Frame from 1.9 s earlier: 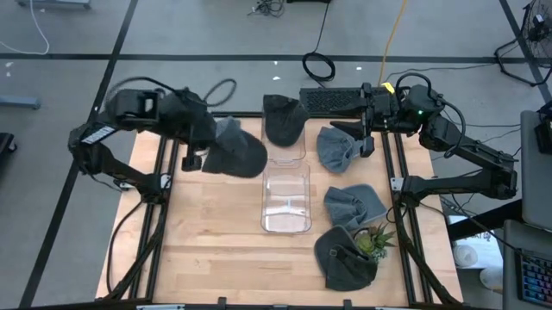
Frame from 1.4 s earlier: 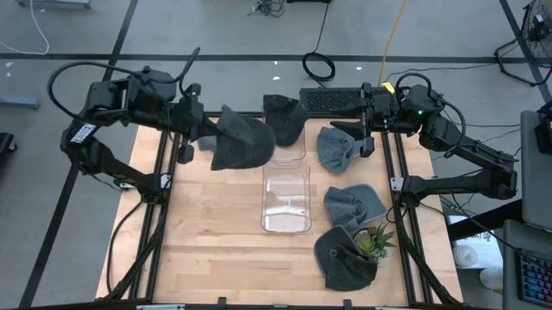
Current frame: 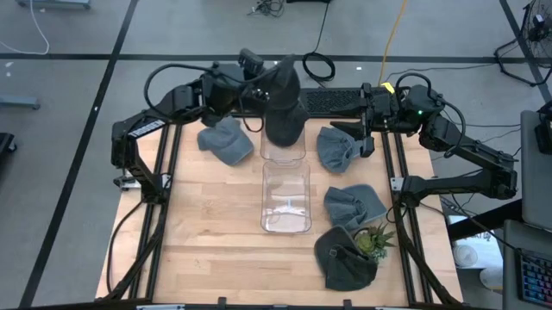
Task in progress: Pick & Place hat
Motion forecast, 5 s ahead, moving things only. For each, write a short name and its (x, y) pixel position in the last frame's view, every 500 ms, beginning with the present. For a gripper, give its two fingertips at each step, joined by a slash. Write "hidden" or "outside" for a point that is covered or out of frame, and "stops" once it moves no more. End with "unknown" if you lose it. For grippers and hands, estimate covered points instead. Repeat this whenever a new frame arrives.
black baseball cap: (279, 84) (281, 90) (289, 110) (287, 121) (285, 125) (285, 129) (285, 134) stops
robot's left gripper: (261, 67)/(261, 67) (268, 71)/(268, 71) (279, 90)/(279, 90) (278, 107)/(278, 107) (280, 115)/(280, 115) (279, 120)/(279, 121) (284, 114)/(282, 119) (281, 99)/(280, 116) (274, 91)/(282, 113) (258, 89)/(266, 111) (243, 109)/(240, 131)

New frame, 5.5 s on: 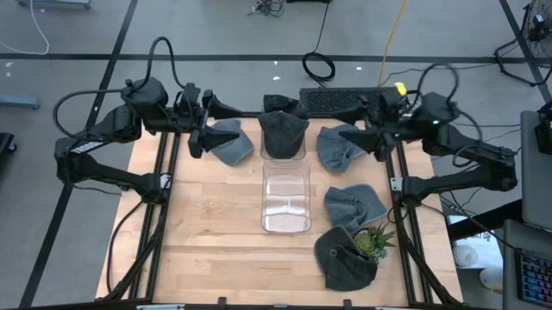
black baseball cap: (344, 260) (344, 260) (344, 260) (344, 260) (344, 260) (344, 260) (344, 260) (344, 260) (344, 260) (338, 263) (331, 248)
robot's left gripper: (243, 114)/(239, 135) (243, 118)/(239, 138) (243, 122)/(238, 142) (243, 123)/(238, 143) (243, 126)/(237, 146) (243, 126)/(236, 147) stops
robot's right gripper: (342, 131)/(333, 115) (347, 115)/(344, 101) (341, 121)/(344, 111) (331, 163)/(339, 164) (328, 206)/(345, 205) (335, 231)/(352, 226) (336, 238)/(353, 233) (337, 243)/(353, 239) (342, 248)/(353, 245) (345, 248)/(346, 248) (344, 244)/(344, 244)

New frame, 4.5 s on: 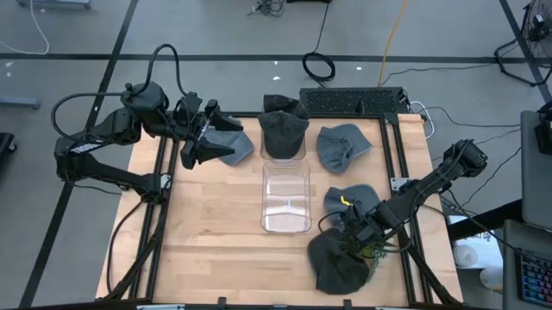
black baseball cap: (338, 263) (331, 248) (321, 209) (316, 167) (315, 134) (310, 123) (305, 112) (304, 112) (306, 110) (303, 108) (300, 107)
robot's left gripper: (243, 129)/(235, 151) (243, 129)/(235, 151) (243, 125)/(235, 146) (243, 118)/(239, 137) (243, 115)/(240, 129) (243, 119)/(240, 120) (244, 124)/(242, 117) (268, 133)/(269, 126) (281, 130)/(277, 122) (279, 126)/(277, 122) (275, 125)/(275, 125)
robot's right gripper: (345, 248)/(346, 248) (344, 244)/(344, 244) (337, 196)/(337, 196) (331, 152)/(331, 152) (332, 124)/(332, 124) (328, 118)/(328, 118) (320, 118)/(320, 118) stops

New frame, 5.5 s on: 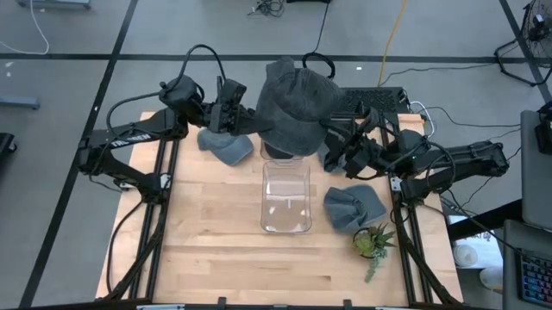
black baseball cap: (297, 106) (288, 99) (282, 119) (279, 145) (280, 160) (285, 167) (285, 167) (287, 168) (307, 160) (298, 145) (289, 133)
robot's left gripper: (271, 125)/(271, 125) (263, 129)/(263, 129) (255, 146)/(255, 146) (247, 166)/(247, 167) (249, 175)/(248, 175) (255, 180)/(255, 181) (256, 180)/(256, 180) (256, 180)/(255, 180) (234, 175)/(232, 183) (222, 172)/(220, 180) (218, 171)/(216, 179)
robot's right gripper: (316, 128)/(321, 121) (319, 141)/(326, 129) (321, 151)/(325, 139) (324, 157)/(328, 135) (318, 155)/(320, 136) (308, 161)/(307, 143) (305, 158)/(305, 149) (306, 161)/(306, 159) (308, 153)/(308, 151) (296, 131)/(296, 129) (288, 122)/(288, 120)

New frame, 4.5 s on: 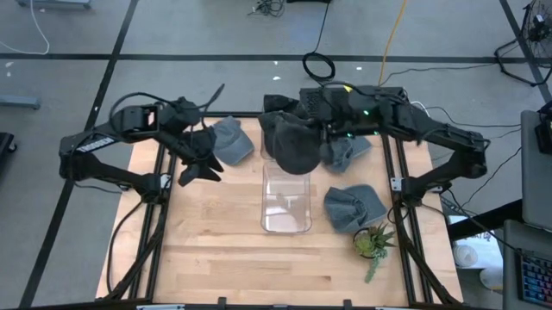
black baseball cap: (298, 145) (289, 133) (284, 132) (282, 135) stops
robot's right gripper: (296, 131)/(296, 129) (288, 122)/(288, 120) (281, 119)/(281, 117) (278, 129)/(278, 127) (281, 136)/(281, 135) (278, 136)/(281, 125) (278, 142)/(279, 133) (282, 131)/(282, 131) (285, 121)/(285, 121) (285, 126)/(285, 126) (288, 121)/(288, 121)

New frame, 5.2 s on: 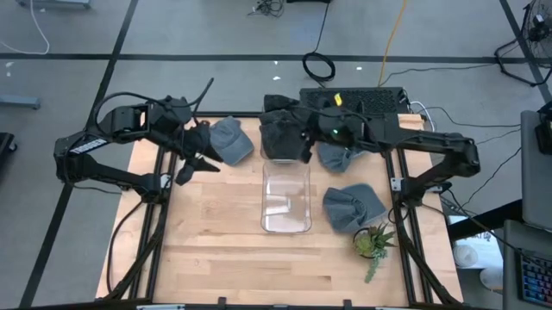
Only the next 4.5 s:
robot's left gripper: (222, 162)/(220, 170) (224, 125)/(228, 132) (210, 115)/(216, 122) (211, 131)/(219, 143) (216, 138)/(223, 147) (225, 145)/(234, 158) (233, 152)/(241, 162) (238, 153)/(245, 163) (238, 154)/(241, 158) (242, 163)/(242, 163)

